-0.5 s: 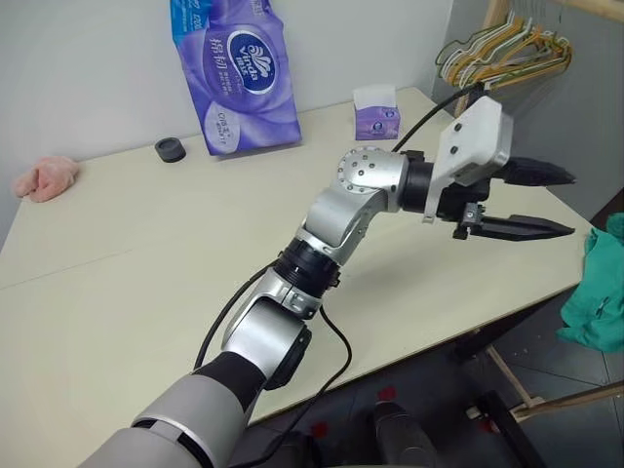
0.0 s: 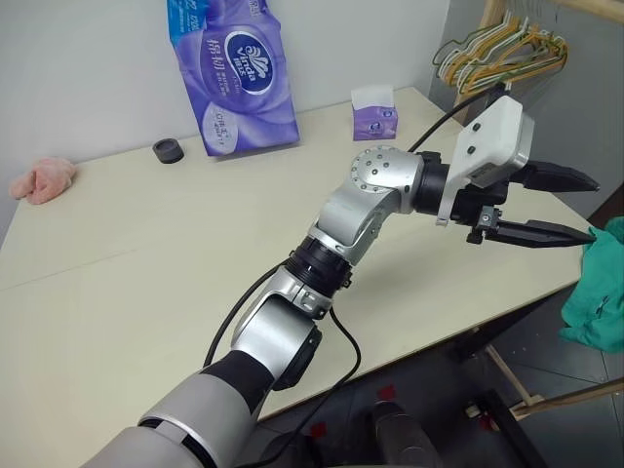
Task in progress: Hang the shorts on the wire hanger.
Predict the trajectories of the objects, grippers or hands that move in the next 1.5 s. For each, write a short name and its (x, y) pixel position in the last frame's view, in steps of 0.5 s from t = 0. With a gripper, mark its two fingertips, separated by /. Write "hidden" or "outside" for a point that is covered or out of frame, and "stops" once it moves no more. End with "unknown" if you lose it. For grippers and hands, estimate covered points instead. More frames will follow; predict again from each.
left gripper: (600, 186)/(596, 239) (595, 185)/(591, 236) (375, 183)/(402, 212) (243, 209)/(281, 214)
right gripper: outside outside (459, 186)/(509, 165) (402, 215)/(442, 199)

